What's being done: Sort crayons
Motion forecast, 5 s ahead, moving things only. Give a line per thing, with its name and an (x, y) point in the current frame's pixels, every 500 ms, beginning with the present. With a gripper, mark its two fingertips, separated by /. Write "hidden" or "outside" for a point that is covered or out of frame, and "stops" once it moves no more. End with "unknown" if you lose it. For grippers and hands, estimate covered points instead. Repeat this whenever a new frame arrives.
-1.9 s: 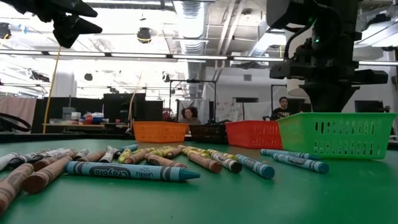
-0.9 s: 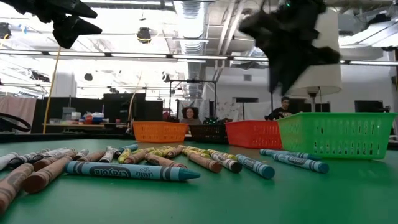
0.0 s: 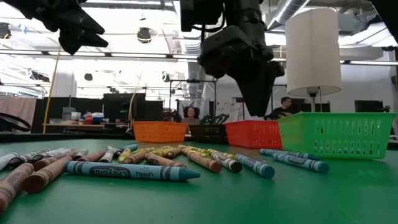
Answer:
blue crayon: (290, 154) (290, 154) (290, 154) (290, 154) (290, 154) (290, 154) (291, 154) (292, 154) (294, 155) (281, 146) (270, 106)
robot's right gripper: (257, 117)/(262, 118) (266, 133)/(273, 132) (263, 134)/(269, 133) (262, 134)/(268, 133) (264, 139)/(271, 137) (269, 148)/(276, 146) (263, 149)/(270, 147) (266, 160)/(274, 158) (267, 160)/(268, 159) (255, 155)/(256, 154) (249, 103)/(249, 103)

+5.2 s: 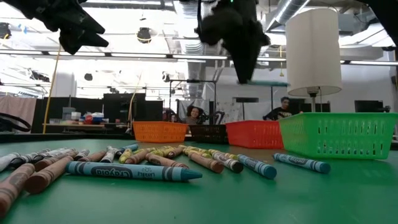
blue crayon: (269, 83) (295, 72) (322, 62) (324, 99) hidden hidden hidden hidden hidden hidden hidden
robot's right gripper: (248, 80)/(248, 80) (260, 21)/(260, 21) (305, 65)/(305, 65) (310, 108)/(311, 108) (314, 115)/(316, 115) (299, 113)/(309, 115) (219, 58)/(227, 67) (205, 0)/(212, 15) outside/(230, 15) (205, 15)/(211, 28) outside/(192, 7)

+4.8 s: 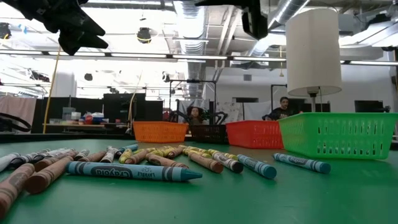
blue crayon: (302, 162) (302, 162) (302, 162) (302, 162) (301, 162) (300, 162) (299, 162) (299, 162) (299, 162) (299, 162) (294, 162)
robot's right gripper: outside/(194, 3) (199, 30)/(205, 41) (213, 29)/(219, 39) (240, 52)/(247, 58) (225, 32)/(231, 39) (227, 66)/(233, 71) (229, 74)/(237, 78) (260, 132)/(275, 131) (282, 149)/(303, 143) (278, 180)/(299, 174) (288, 177)/(290, 176)

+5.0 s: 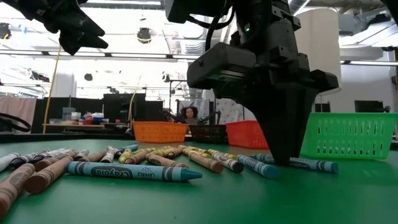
blue crayon: (294, 162) (290, 158) (284, 101) (294, 91) (304, 81) (313, 70) (320, 101) hidden hidden hidden hidden
robot's right gripper: (288, 177)/(290, 176) (281, 155)/(282, 155) (276, 101)/(276, 101) (272, 52)/(272, 52) (296, 42)/(297, 42) (312, 72)/(312, 72) (312, 106)/(312, 106) (312, 116)/(316, 117) (273, 103)/(282, 108) (201, 26)/(205, 36) (198, 88)/(205, 94)

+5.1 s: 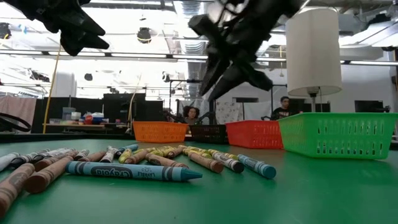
blue crayon: (128, 149) (128, 149) (128, 149) (128, 149) (128, 149) (130, 148) (134, 148) (135, 148) (156, 126) (207, 100) (261, 91)
brown crayon: (166, 162) (166, 162) (166, 162) (166, 162) (166, 162) (166, 162) (166, 162) (166, 162) (180, 163) (189, 164) (191, 164)
yellow crayon: (162, 153) (162, 153) (162, 153) (162, 153) (162, 153) (162, 153) (162, 153) (163, 153) (185, 153) (191, 153) (191, 153)
robot's right gripper: (199, 95)/(207, 101) (170, 104)/(178, 107) (138, 127)/(147, 130) (134, 126)/(144, 129) (133, 124)/(143, 127) (128, 137)/(138, 140) (125, 155)/(136, 157) (139, 160)/(139, 160) (152, 124)/(153, 124) (202, 101)/(202, 101) (259, 91)/(259, 91)

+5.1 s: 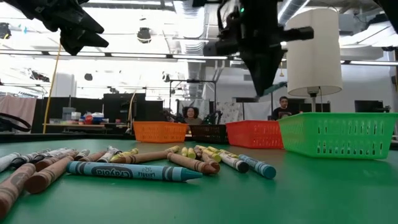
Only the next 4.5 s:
blue crayon: (271, 90) (300, 66) (341, 97) (341, 105) hidden hidden hidden hidden hidden hidden
robot's left gripper: (108, 44)/(105, 32) (108, 44)/(105, 32) (109, 44)/(106, 31) (110, 42)/(107, 29) (110, 42)/(107, 28) (110, 41)/(107, 28) (108, 40)/(105, 26) (108, 40)/(106, 24) (115, 19)/(113, 2) (121, 21)/(122, 7)
robot's right gripper: (265, 94)/(265, 94) (297, 73)/(297, 73) (333, 105)/(333, 105) (328, 112)/(334, 110) (316, 111)/(325, 108) (309, 113)/(318, 111) (289, 102)/(298, 102) (241, 90)/(249, 92) (180, 55)/(186, 59) outside

